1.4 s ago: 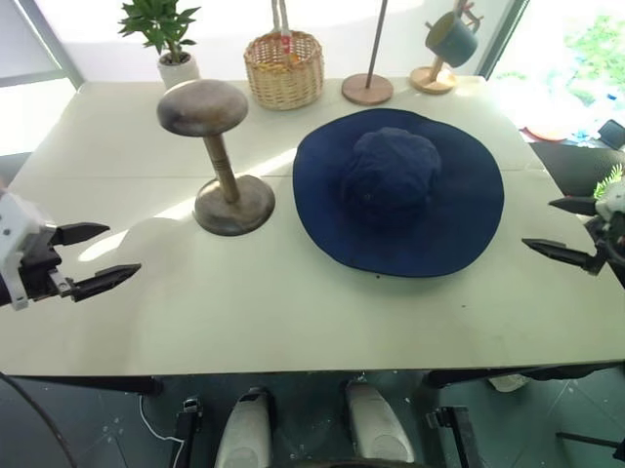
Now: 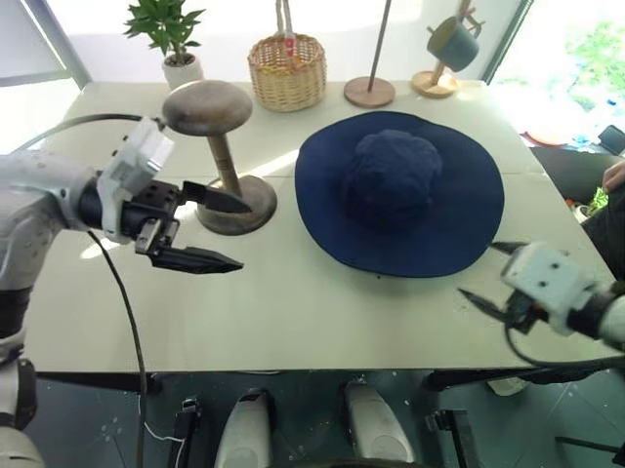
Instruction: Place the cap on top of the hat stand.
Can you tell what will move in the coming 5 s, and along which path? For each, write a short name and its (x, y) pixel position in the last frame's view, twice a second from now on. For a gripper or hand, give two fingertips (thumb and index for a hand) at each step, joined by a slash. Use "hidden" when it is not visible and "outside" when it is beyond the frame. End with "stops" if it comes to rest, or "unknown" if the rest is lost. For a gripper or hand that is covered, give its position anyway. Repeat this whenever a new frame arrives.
navy blue wide-brimmed hat: (397, 192) (397, 192) (394, 188) (386, 190) (356, 127) (369, 84) (328, 45) (208, 28) (164, 83) (182, 151) (191, 171)
left gripper: (252, 209)/(244, 265) (263, 204)/(254, 258) (264, 196)/(257, 251) (255, 180)/(258, 234) (192, 141)/(216, 193) (130, 139)/(169, 185) (98, 147)/(140, 186) (47, 148)/(93, 179) (9, 150)/(52, 177) (0, 149)/(24, 175) (4, 160)/(27, 185)
right gripper: (487, 244)/(457, 289) (457, 242)/(424, 278) (428, 228)/(404, 259) (416, 231)/(407, 246) (427, 110)/(424, 119) (427, 49)/(425, 57) (405, 10)/(404, 12) outside (232, 66)/(232, 74) (249, 122)/(250, 130) (263, 168)/(266, 186)
person's hand: (603, 182)/(607, 192) (602, 182)/(605, 192) (597, 182)/(600, 193) (596, 182)/(599, 192) outside outside outside (588, 158)/(588, 170) (587, 162)/(588, 174) stops

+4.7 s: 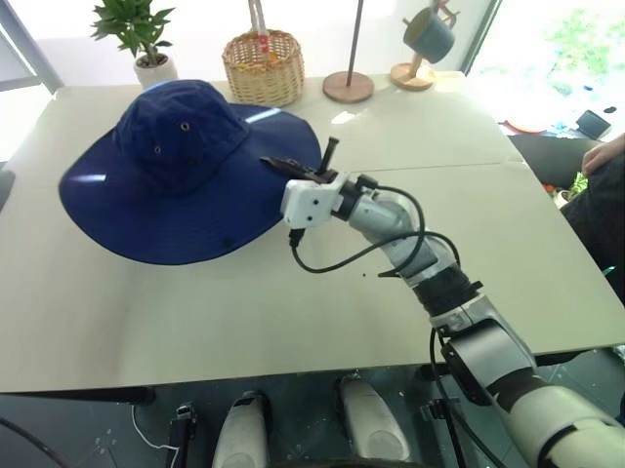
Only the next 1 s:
left gripper: (0, 148)/(14, 173) (8, 170)/(39, 195) (15, 188)/(62, 214)
right gripper: (260, 159)/(262, 167) (265, 171)/(269, 197) (273, 181)/(279, 231)

